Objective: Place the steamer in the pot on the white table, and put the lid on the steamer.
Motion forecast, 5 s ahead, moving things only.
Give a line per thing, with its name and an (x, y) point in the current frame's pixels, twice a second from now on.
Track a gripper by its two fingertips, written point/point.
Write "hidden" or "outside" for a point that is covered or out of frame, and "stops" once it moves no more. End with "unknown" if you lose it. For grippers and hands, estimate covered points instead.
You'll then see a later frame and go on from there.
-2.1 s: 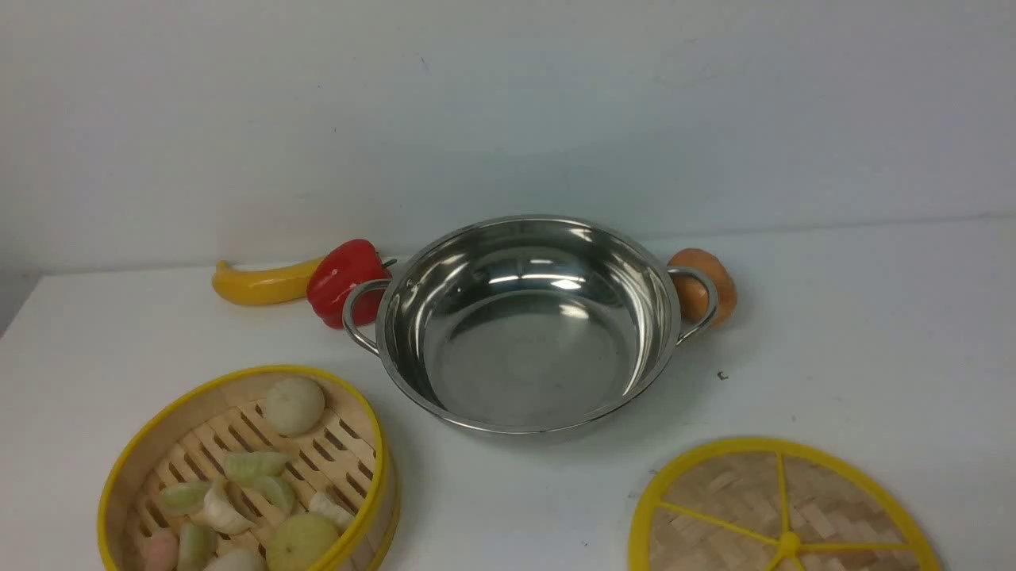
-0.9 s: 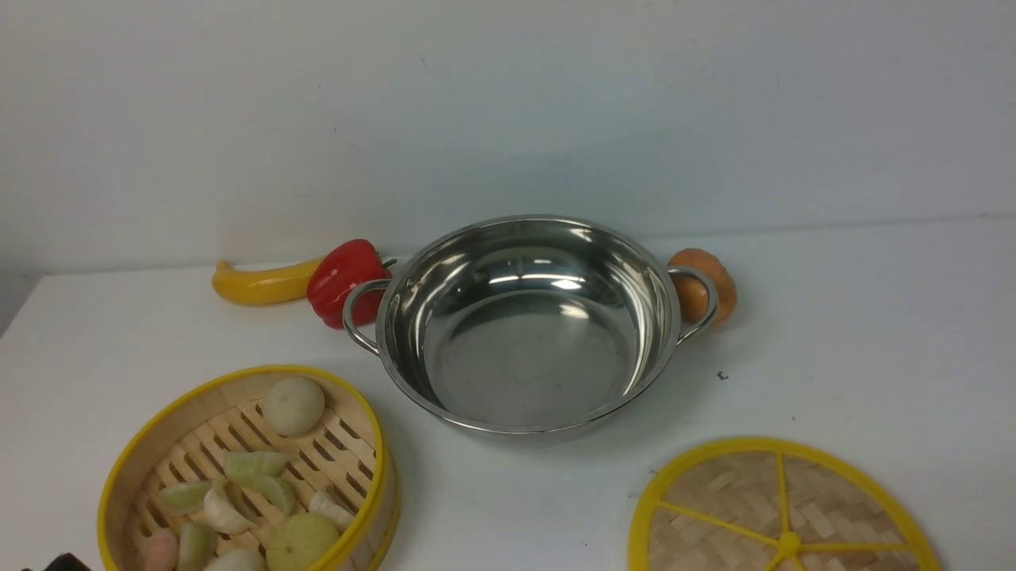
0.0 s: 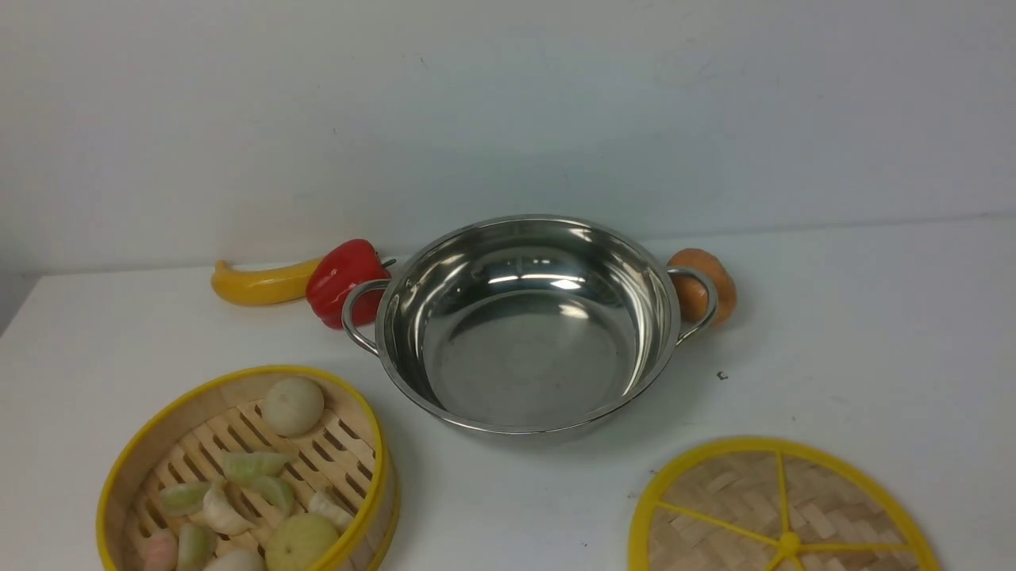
yellow-rimmed bamboo steamer basket: (249, 490) (249, 490) (249, 490) (249, 490) (249, 490) (242, 493) (205, 458) (257, 363) (486, 272) (525, 291) (525, 311)
robot's left gripper: outside outside outside (70, 458)/(100, 447) (86, 477)/(120, 467) (121, 501)/(145, 492) (76, 471)/(83, 469) (190, 228)/(196, 228) (445, 187)/(450, 188) (440, 239)/(445, 239) (446, 267)/(450, 267)

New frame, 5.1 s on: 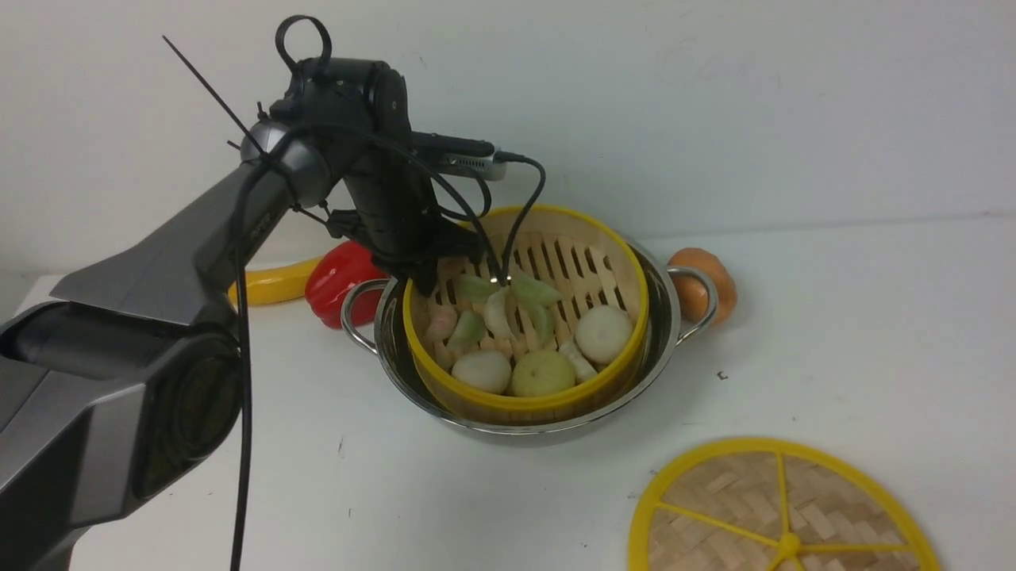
woven lid with yellow spokes: (787, 550) (787, 550) (787, 550) (787, 550) (787, 550) (787, 550) (787, 550) (785, 548) (797, 554) (804, 446) (655, 300)
robot's left gripper: (446, 267)/(451, 267) (445, 267)/(455, 268) (430, 221)/(465, 224) outside outside (121, 467)/(121, 467) (83, 564)/(83, 564) stops
robot's right gripper: outside outside outside outside outside (830, 461)/(863, 442) (815, 548)/(845, 533) (786, 564)/(814, 549) (782, 552)/(798, 543) (843, 473)/(863, 462) (621, 214)/(637, 206)

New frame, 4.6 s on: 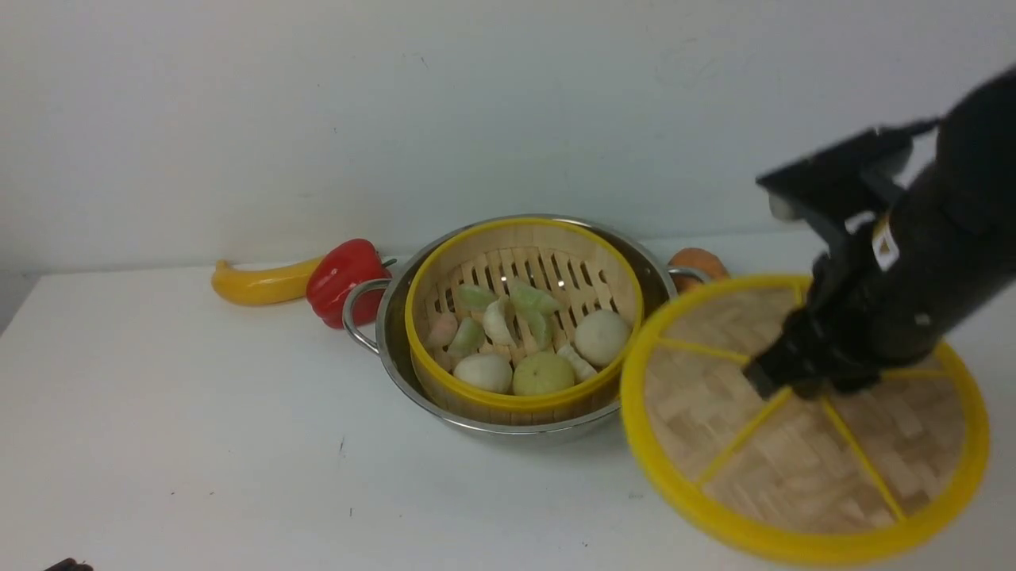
woven lid with yellow spokes: (805, 419) (617, 271) (550, 283) (535, 302) (528, 305) (526, 306) (525, 306) (525, 306) (527, 301) (529, 292) (525, 301)
robot's right gripper: (805, 389)/(824, 378) (594, 216)/(610, 208) (538, 264)/(553, 256) (531, 280)/(545, 272) (525, 289)/(538, 280) (519, 286)/(532, 278) (517, 287)/(530, 278) (517, 286)/(530, 278) (517, 279)/(530, 271) (523, 266)/(536, 258) (522, 276)/(536, 269)

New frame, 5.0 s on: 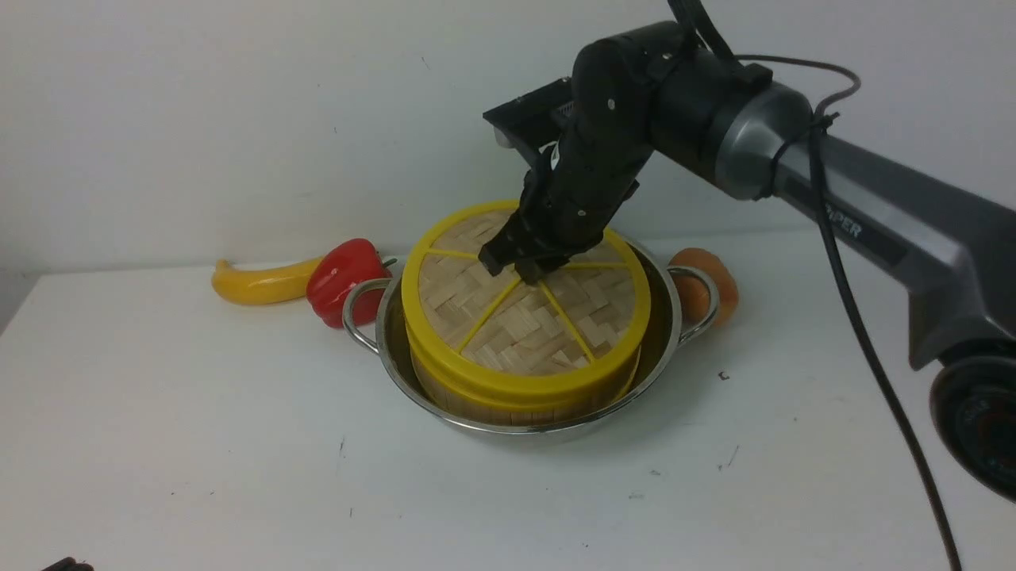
robot's left gripper: (80, 562)/(84, 563) (80, 561)/(84, 563) (80, 561)/(84, 563) (80, 561)/(84, 563) (80, 561)/(84, 563) outside/(4, 465) (153, 441)/(158, 442) (230, 478)/(237, 480) (267, 538)/(277, 540) outside (233, 483)/(249, 488)
robot's right gripper: (522, 276)/(536, 269) (513, 282)/(526, 275) (514, 282)/(526, 274) (515, 277)/(531, 268) (511, 269)/(545, 249) outside outside (999, 399)/(1008, 394) outside outside outside

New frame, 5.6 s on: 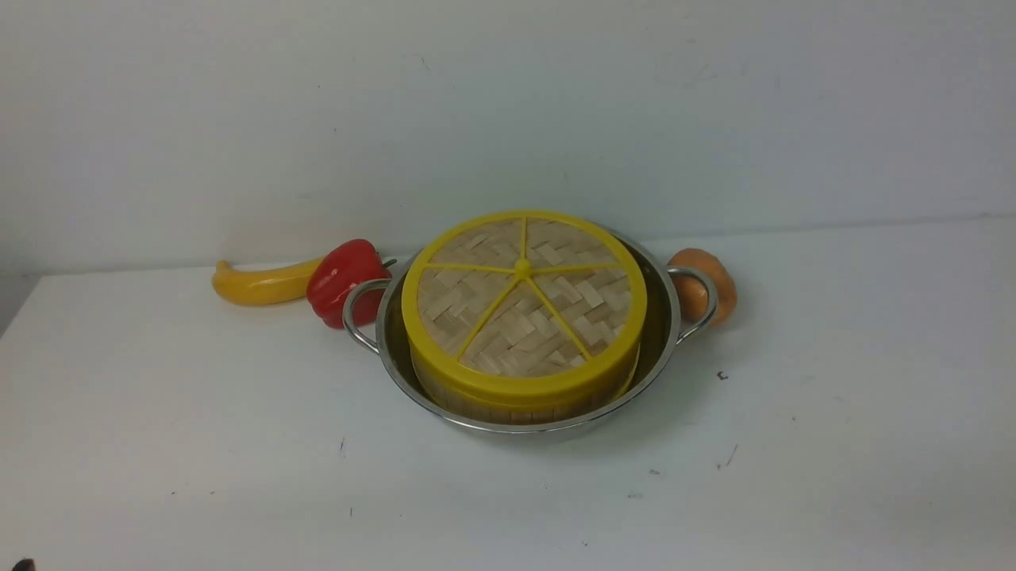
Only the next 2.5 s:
robot's left gripper: (1, 559)/(30, 556) outside stops

